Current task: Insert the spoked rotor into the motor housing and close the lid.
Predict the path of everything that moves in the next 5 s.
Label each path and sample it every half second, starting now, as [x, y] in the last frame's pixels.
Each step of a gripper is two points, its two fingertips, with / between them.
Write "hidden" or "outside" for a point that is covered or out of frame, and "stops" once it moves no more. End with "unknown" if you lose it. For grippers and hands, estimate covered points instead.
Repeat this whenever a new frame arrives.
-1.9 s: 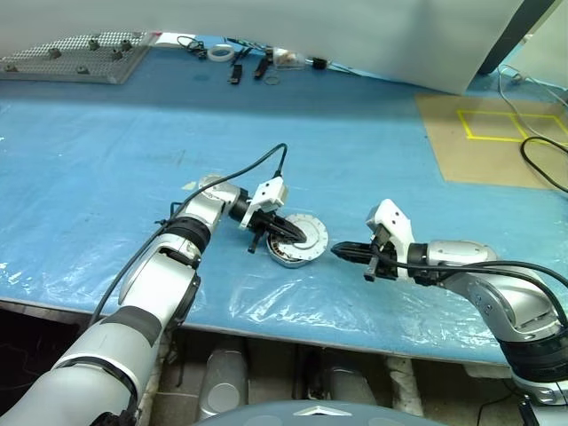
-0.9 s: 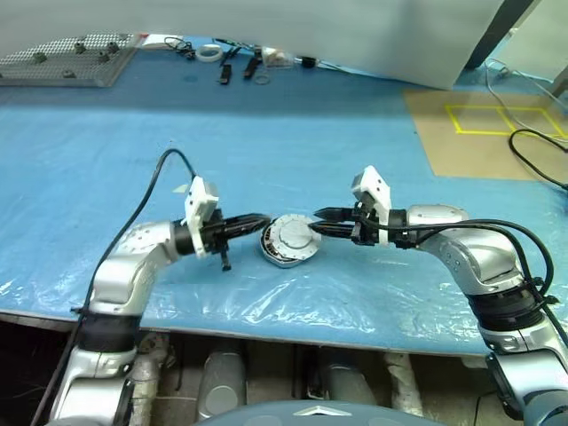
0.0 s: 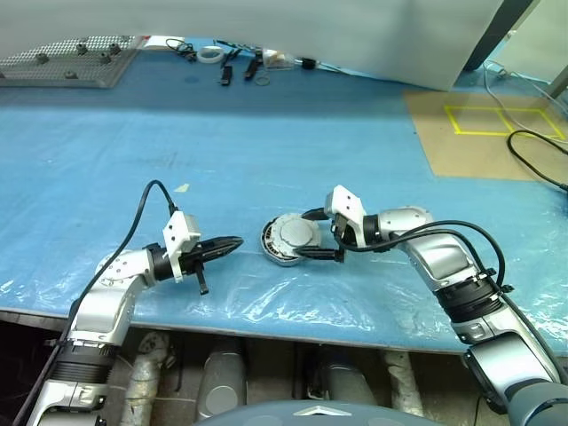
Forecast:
round silver lid: [296, 235] [294, 234] [291, 234] [284, 234] [277, 233] [274, 234] [274, 234] [274, 234] [275, 234] [277, 234] [280, 234]
silver motor housing: [285, 242] [283, 241] [281, 241] [278, 240] [275, 238] [274, 238] [274, 238] [274, 239] [275, 239] [277, 239] [280, 239]
left gripper: [243, 241]/[240, 238] [247, 240]/[244, 237] [246, 240]/[243, 237] [243, 243]/[240, 240] [240, 246]/[237, 243] [238, 245]/[236, 243] [237, 244]/[235, 241] [236, 243]/[234, 240] [249, 238]/[246, 235] [261, 237]/[259, 234] [262, 233]/[260, 231]
right gripper: [293, 250]/[301, 216] [291, 248]/[297, 217] [288, 246]/[294, 217] [281, 245]/[286, 217] [274, 245]/[279, 216] [271, 245]/[275, 216] [271, 245]/[275, 217] [271, 246]/[275, 217] [271, 246]/[276, 217] [273, 246]/[278, 217] [274, 249]/[281, 216]

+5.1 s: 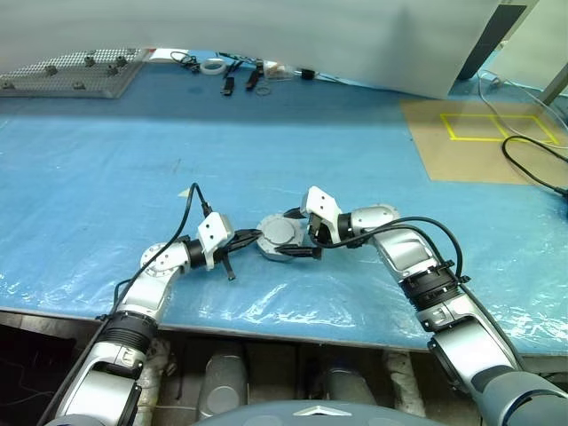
round silver lid: [280, 234] [273, 231] [291, 233] [290, 233] [288, 231] [285, 233] [277, 231] [279, 231] [280, 233] [278, 221] [281, 229]
left gripper: [263, 233]/[260, 230] [255, 232]/[252, 229] [256, 239]/[253, 236] [240, 225]/[238, 223] [246, 234]/[243, 232] [243, 239]/[240, 236] [241, 237]/[239, 234] [240, 236]/[238, 233] [244, 235]/[241, 233] [250, 233]/[248, 231] [249, 233]/[247, 230]
right gripper: [274, 249]/[282, 216] [283, 226]/[294, 193] [303, 212]/[317, 200] [287, 239]/[296, 205] [283, 244]/[290, 211] [282, 245]/[287, 216] [273, 241]/[279, 214] [275, 243]/[280, 214] [277, 245]/[280, 216] [274, 226]/[283, 206] [276, 238]/[284, 212]

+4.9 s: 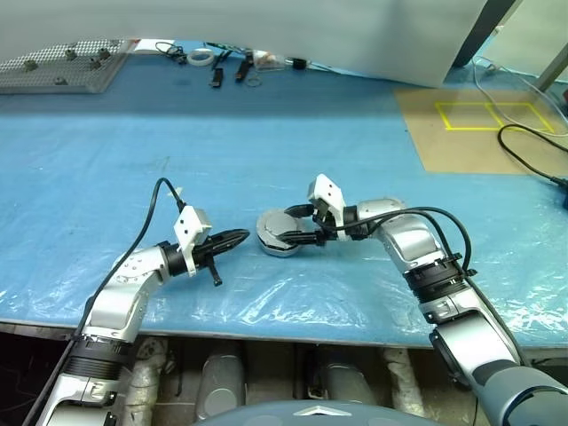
left gripper: [249, 233]/[247, 230] [249, 233]/[247, 230] [262, 228]/[259, 225] [268, 227]/[266, 223] [269, 229]/[267, 225] [272, 229]/[269, 226] [272, 230]/[269, 226] [271, 230]/[268, 227] [269, 230]/[266, 227] [264, 227]/[261, 224] [257, 219]/[254, 215]
right gripper: [276, 237]/[284, 211] [277, 240]/[284, 213] [278, 242]/[283, 215] [279, 243]/[284, 216] [281, 244]/[286, 215] [280, 241]/[289, 211] [301, 232]/[307, 220] [303, 233]/[307, 235] [293, 235]/[298, 239] [295, 227]/[299, 234] [290, 221]/[295, 227]

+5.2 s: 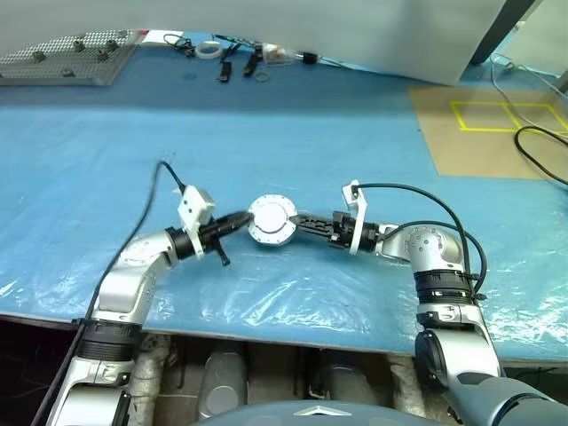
round silver lid: [272, 218] [273, 225] [270, 190] [265, 186] [261, 179] [267, 178] [267, 178] [267, 179] [264, 180] [211, 164] [173, 164]
silver motor housing: [272, 223] [273, 229] [271, 195] [266, 190] [262, 184] [267, 183] [267, 182] [267, 183] [264, 183] [212, 167] [175, 168]
left gripper: [254, 216]/[251, 212] [216, 190]/[213, 188] [217, 198]/[214, 204] [237, 182]/[236, 194] [264, 169]/[263, 187] [279, 163]/[276, 178] [277, 163]/[275, 176] [276, 164]/[273, 175] [272, 164]/[270, 175] [215, 148]/[215, 160] [180, 150]/[182, 163]
right gripper: [288, 218]/[294, 225] [289, 223]/[295, 230] [289, 190]/[293, 198] [284, 185]/[289, 194] [280, 178]/[286, 189] [286, 179]/[290, 189] [286, 180]/[290, 190] [286, 182]/[291, 193] [284, 179]/[289, 191] [280, 172]/[283, 185] [279, 174]/[283, 186]

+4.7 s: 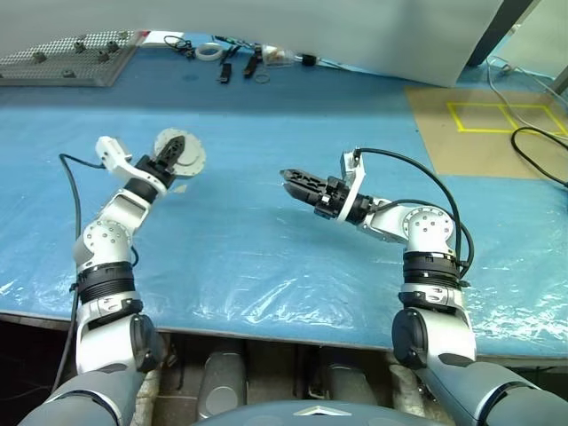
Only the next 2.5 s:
round silver lid: [179, 152] [169, 173] [160, 187] [157, 188] stops
silver motor housing: [181, 155] [171, 177] [162, 191] [160, 193] stops
left gripper: [183, 135]/[185, 149] [179, 160]/[181, 173] [151, 180]/[154, 191] [146, 188]/[138, 187] [220, 196]/[197, 178] [257, 209]/[237, 185]
right gripper: [280, 172]/[283, 185] [279, 175]/[283, 186] [279, 177]/[283, 188] [294, 176]/[298, 184] [311, 185]/[319, 181] [305, 201]/[320, 186]

